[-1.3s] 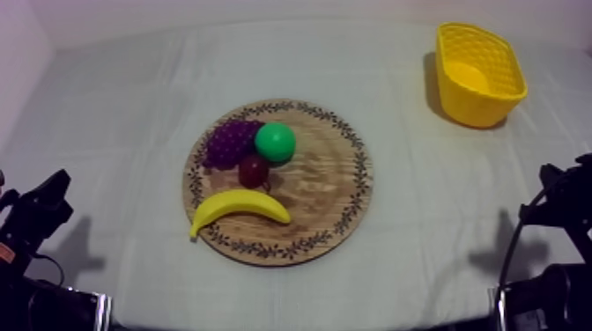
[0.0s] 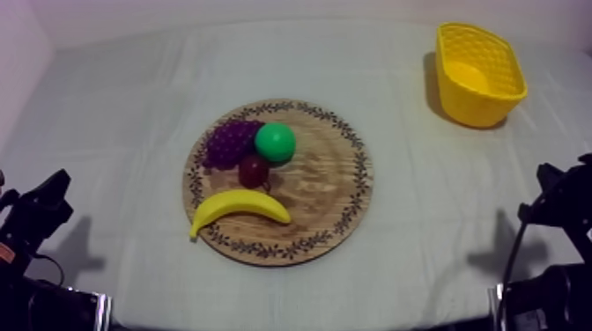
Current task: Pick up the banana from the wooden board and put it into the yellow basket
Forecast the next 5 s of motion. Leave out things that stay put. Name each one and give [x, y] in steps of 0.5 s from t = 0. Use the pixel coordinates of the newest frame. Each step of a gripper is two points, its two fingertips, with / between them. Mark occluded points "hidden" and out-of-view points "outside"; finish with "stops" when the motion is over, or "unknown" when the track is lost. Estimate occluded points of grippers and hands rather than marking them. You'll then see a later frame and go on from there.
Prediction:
green ball: [275, 142] [275, 142] [275, 142] [275, 142] [275, 142] [275, 142] [275, 142] [275, 142] [275, 142] [278, 142] [290, 142]
robot's right gripper: [542, 169]/[543, 169] [576, 126]/[577, 126] [586, 19]/[587, 19] outside [396, 68]/[396, 67] [323, 152]/[329, 105] [287, 200]/[288, 144] [262, 227]/[261, 175] [248, 226]/[251, 178] [246, 219]/[249, 178] [244, 209]/[248, 178]

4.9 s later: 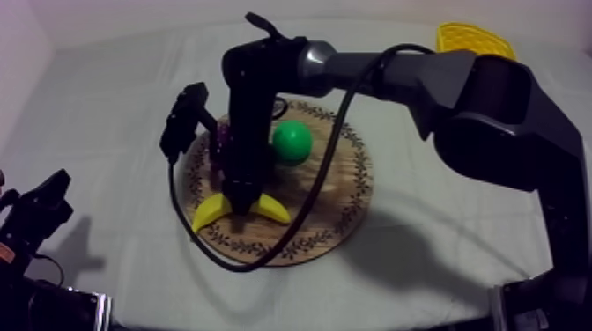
yellow banana: [240, 205] [244, 202] [266, 151] [319, 76] [392, 61] [465, 47] [478, 59] [477, 78] [476, 85] stops
green ball: [291, 141] [283, 143] [278, 141] stops
robot's right gripper: [242, 209]/[246, 176] [257, 210]/[259, 188] [275, 179]/[276, 158] [375, 13]/[384, 0] [479, 5]/[491, 2] [481, 45]/[493, 43] [477, 46]/[500, 45] [471, 33]/[503, 28] [524, 56]/[536, 55] [548, 105]/[549, 104] [545, 144]/[545, 143]

